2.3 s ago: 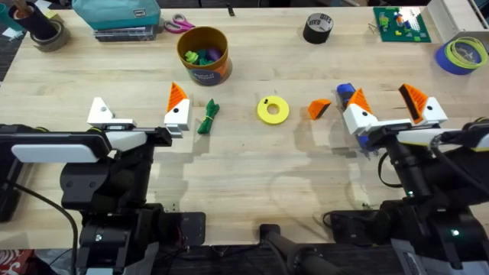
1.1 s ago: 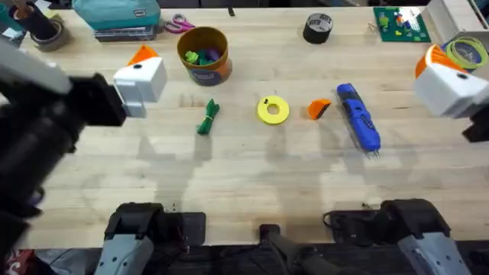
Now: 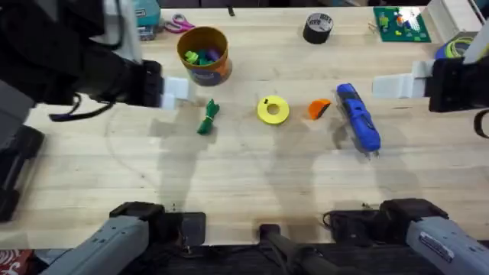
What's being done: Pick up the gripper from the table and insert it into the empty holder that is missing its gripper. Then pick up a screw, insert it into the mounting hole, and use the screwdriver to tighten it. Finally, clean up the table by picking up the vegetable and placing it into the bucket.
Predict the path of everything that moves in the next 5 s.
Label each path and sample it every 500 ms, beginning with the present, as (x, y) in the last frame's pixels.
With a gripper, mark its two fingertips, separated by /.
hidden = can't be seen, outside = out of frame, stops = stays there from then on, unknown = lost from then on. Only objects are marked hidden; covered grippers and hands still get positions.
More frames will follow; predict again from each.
robot's left gripper: (139, 89)/(183, 92) (172, 106)/(212, 113) (186, 111)/(220, 118) (200, 116)/(225, 123) (214, 120)/(214, 120) (208, 113)/(208, 113) (194, 85)/(194, 85) (189, 80)/(189, 80) (167, 73)/(213, 84) (151, 22)/(206, 35) (124, 21)/(181, 30)

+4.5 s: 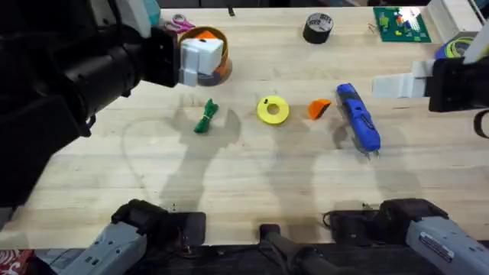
robot's left gripper: (151, 22)/(206, 35) (124, 21)/(181, 30) (101, 35)/(159, 37) (117, 53)/(170, 56) (125, 66)/(176, 72) (155, 85)/(198, 94) (176, 90)/(213, 103) (217, 110)/(244, 138) (230, 120)/(251, 158) stops

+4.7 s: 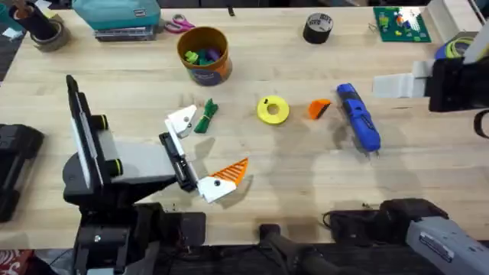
orange gripper fingertip: (319, 108) (319, 108) (319, 108) (319, 108) (319, 108) (319, 108) (319, 108) (319, 108) (319, 109) (320, 106) (324, 88)
robot's right gripper: (375, 86)/(422, 84) (375, 86)/(422, 84) (375, 86)/(422, 84) (375, 86)/(422, 84) (374, 89)/(421, 87) (359, 88)/(404, 81) (333, 103)/(375, 91) (318, 120)/(355, 109) (305, 112)/(338, 104) (311, 110)/(330, 105) (320, 107)/(320, 107)

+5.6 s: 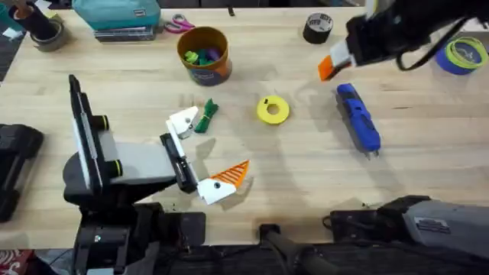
orange gripper fingertip: (330, 67) (317, 36) (296, 34) (270, 52) (253, 89) (244, 104) (236, 112) (228, 120) (219, 124) (215, 125) (214, 126)
robot's right gripper: (336, 65)/(336, 65) (337, 30)/(337, 30) (280, 25)/(280, 25) (280, 47)/(280, 47) (267, 91)/(267, 91) (248, 113)/(248, 113) (245, 116)/(245, 116) (244, 117)/(244, 117) (235, 122)/(235, 122) (230, 122)/(230, 122) (230, 122)/(230, 122)

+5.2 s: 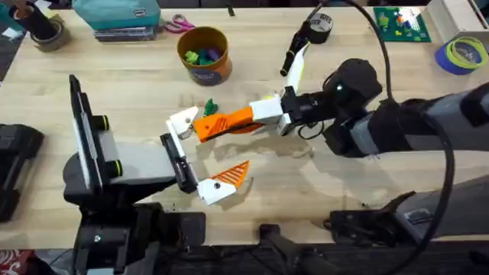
orange gripper fingertip: (214, 126) (214, 126) (213, 124) (211, 124) (207, 123) (203, 123) stops
robot's right gripper: (229, 124)/(229, 124) (228, 124)/(228, 124) (228, 122)/(228, 122) (224, 123)/(224, 123) (222, 123)/(222, 123) (218, 120)/(218, 120) (215, 118)/(215, 118) (209, 118)/(209, 118) (209, 116)/(209, 116) (209, 116)/(209, 116) (207, 103)/(213, 121)

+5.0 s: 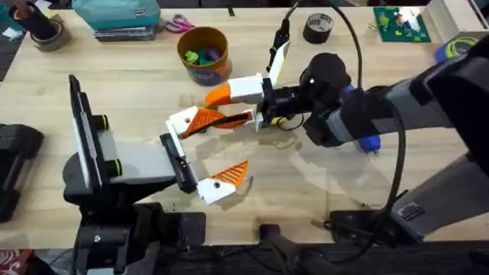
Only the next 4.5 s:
robot's right gripper: (207, 103)/(213, 121) (207, 102)/(213, 121) (234, 78)/(235, 101) (284, 58)/(282, 86) (310, 56)/(319, 78) (315, 68)/(351, 62) (312, 88)/(350, 72) (304, 112)/(337, 98) (289, 114)/(319, 100) (279, 118)/(307, 105)

